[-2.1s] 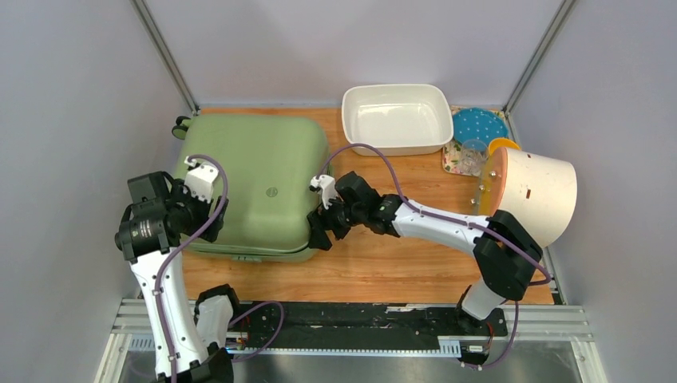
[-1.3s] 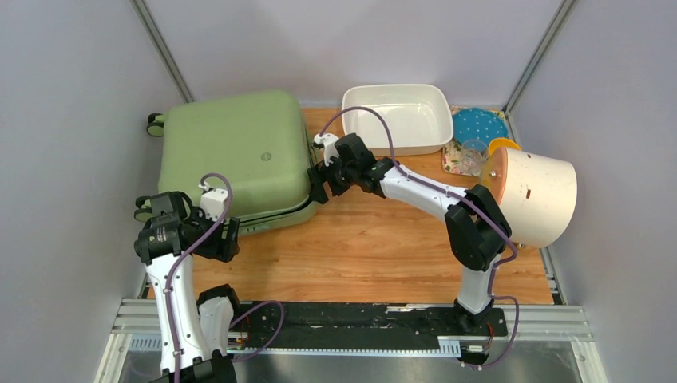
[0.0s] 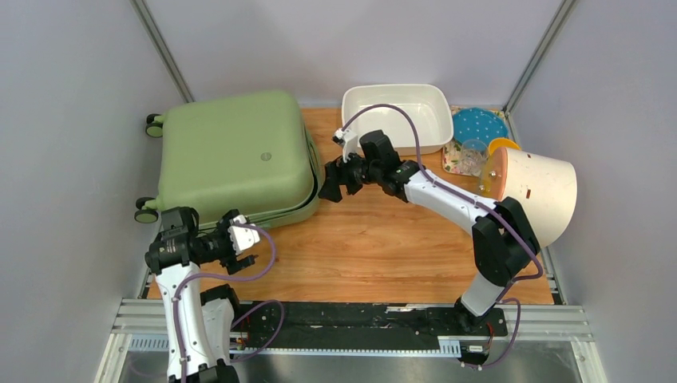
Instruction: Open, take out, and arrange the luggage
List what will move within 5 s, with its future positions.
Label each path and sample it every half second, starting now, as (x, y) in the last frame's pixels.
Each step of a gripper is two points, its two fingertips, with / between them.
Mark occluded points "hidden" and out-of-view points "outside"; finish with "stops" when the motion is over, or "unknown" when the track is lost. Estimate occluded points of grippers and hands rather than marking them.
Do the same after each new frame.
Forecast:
green suitcase: (237, 163) (237, 163) (237, 163) (237, 163) (237, 163) (237, 163) (236, 163) (233, 161) (230, 157) (224, 151) (219, 143)
robot's left gripper: (249, 227)/(258, 255) (254, 232)/(260, 259) (252, 223)/(258, 251) (251, 222)/(258, 249) (252, 221)/(258, 247) (252, 229)/(257, 254) (242, 216)/(254, 238) (239, 208)/(252, 231) (233, 189)/(248, 213) (214, 149)/(231, 172) (188, 117)/(211, 137)
robot's right gripper: (319, 195)/(335, 183) (319, 194)/(336, 183) (322, 193)/(339, 182) (325, 192)/(341, 182) (326, 193)/(342, 183) (326, 193)/(342, 184) (321, 193)/(335, 186) (312, 192)/(324, 187) (298, 194)/(307, 185) (299, 214)/(308, 193) (286, 217)/(290, 191)

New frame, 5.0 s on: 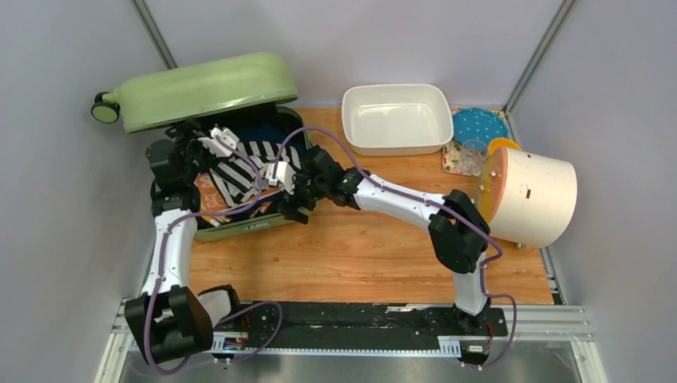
green suitcase: (219, 144) (217, 127) (222, 118) (228, 116) stops
white plastic tub: (397, 119) (397, 119) (397, 119) (397, 119) (397, 119) (397, 119) (397, 119) (397, 120) (385, 136) (373, 163) (364, 185)
robot's left gripper: (189, 118)/(212, 139) (164, 80)/(193, 94) (175, 75)/(202, 85) (192, 94)/(218, 103) (203, 113)/(230, 124) (222, 159)/(245, 167) (221, 169)/(244, 175) (217, 173)/(242, 180) (217, 171)/(242, 178) (229, 165)/(251, 172) (239, 171)/(254, 186)
robot's right gripper: (285, 218)/(289, 191) (293, 215)/(294, 203) (282, 226)/(282, 225) (278, 227)/(279, 222) (290, 180)/(298, 159) (359, 132)/(374, 121) (340, 131)/(360, 125) (347, 137)/(351, 136) (357, 163)/(358, 163) (388, 230)/(387, 229) (391, 245)/(388, 238)

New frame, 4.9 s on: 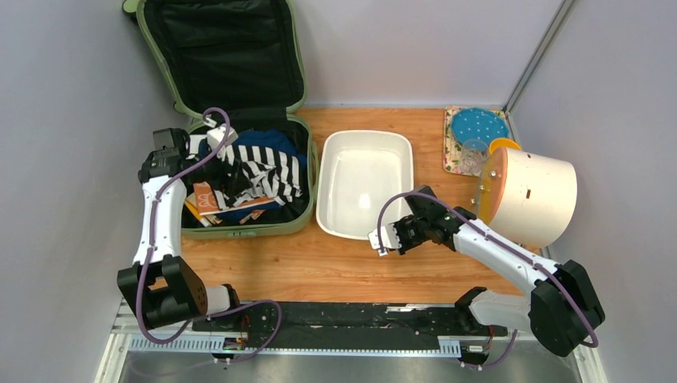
black and white striped garment: (253, 176) (253, 176) (252, 176) (250, 175) (247, 174) (245, 174) (245, 173) (244, 173) (243, 167) (290, 186) (336, 206)
robot's left gripper: (236, 170)/(253, 184) (257, 165)/(267, 187) (282, 170)/(288, 192) (278, 179)/(280, 184) (263, 168)/(263, 168) (261, 170)/(261, 170) (260, 168)/(260, 168) (260, 164)/(260, 164) (260, 148)/(260, 148) (294, 143)/(294, 143) (341, 196)/(341, 196)
robot's right gripper: (389, 240)/(389, 238) (381, 241)/(376, 214) (354, 183)/(365, 165) (331, 151)/(344, 141) (302, 145)/(316, 143) (274, 159)/(290, 157) (289, 159)/(302, 148) (278, 170)/(281, 145) (280, 144)/(280, 144) (320, 133)/(320, 133) (376, 192)/(376, 191)

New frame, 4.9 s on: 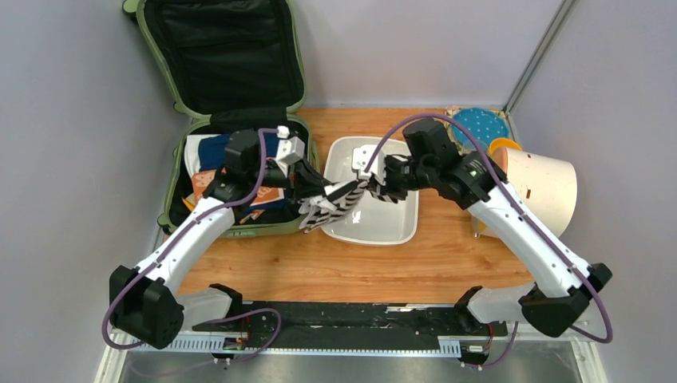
black and white striped garment: (332, 204) (359, 215) (371, 205) (371, 194) (371, 189) (371, 194) stops
robot's left gripper: (334, 188)/(334, 188) (361, 203)/(361, 203) (340, 171)/(345, 180) (295, 158)/(304, 166) (262, 163)/(272, 174) (266, 157)/(269, 170) (270, 163)/(271, 175) (271, 153)/(274, 169) (274, 163)/(275, 175) (271, 166)/(271, 168) (274, 158)/(274, 158)
robot's right gripper: (368, 186)/(368, 186) (398, 204)/(398, 204) (393, 166)/(393, 166) (374, 169)/(386, 152) (381, 195)/(387, 188) (374, 221)/(379, 216) (374, 208)/(380, 202) (377, 198)/(382, 191) (377, 198)/(383, 191) (377, 197)/(383, 190) (366, 184)/(375, 167)

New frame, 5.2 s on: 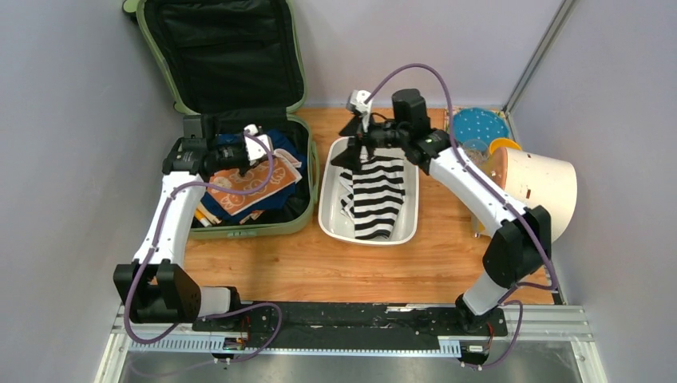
orange bunny-print towel: (250, 184) (269, 178) (292, 170) (350, 199) (377, 243) (374, 212) (369, 203) stops
robot's left gripper: (275, 155)/(275, 155) (287, 148)/(287, 148) (297, 138)/(299, 144) (283, 111)/(298, 130) (285, 126)/(299, 143) (282, 131)/(296, 147) (275, 145)/(289, 158) (249, 159)/(264, 166) (215, 129)/(231, 134) (233, 146)/(240, 152) (252, 164)/(252, 164)
robot's right gripper: (332, 162)/(340, 135) (295, 166)/(298, 134) (311, 147)/(311, 147) (365, 179)/(365, 178) (390, 222)/(390, 222) (377, 175)/(377, 174) (369, 174)/(369, 172) (360, 165)/(366, 148) (349, 153)/(357, 137) (348, 154)/(356, 139) (333, 143)/(340, 126)

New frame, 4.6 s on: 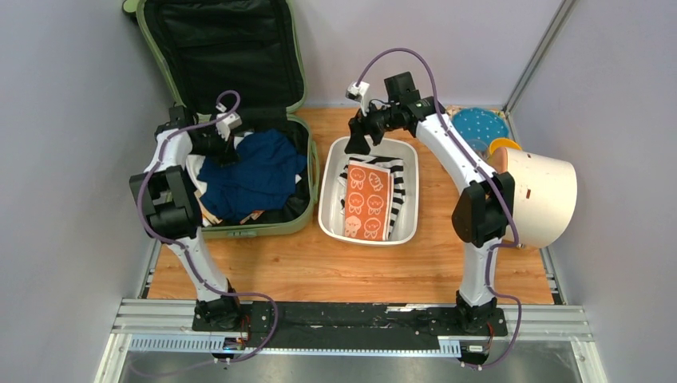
navy blue garment: (251, 176) (253, 181) (251, 187) (269, 168) (312, 141) (361, 186) (370, 199) (366, 197) stops
robot's left gripper: (242, 159)/(242, 159) (256, 169)/(256, 169) (258, 179)/(258, 179) (258, 157)/(258, 157) (304, 113)/(304, 113) (351, 167)/(351, 167) (353, 185)/(353, 185) (345, 176)/(345, 176) (311, 137)/(325, 147) (209, 143)/(228, 145) (188, 136)/(207, 136)
robot's right gripper: (346, 151)/(354, 136) (318, 146)/(324, 125) (272, 189)/(265, 161) (273, 155)/(273, 154) (324, 116)/(324, 115) (381, 170)/(381, 169) (382, 189)/(382, 188) (374, 174)/(376, 164) (377, 162)/(386, 142) (356, 131)/(370, 111) (343, 130)/(354, 118)

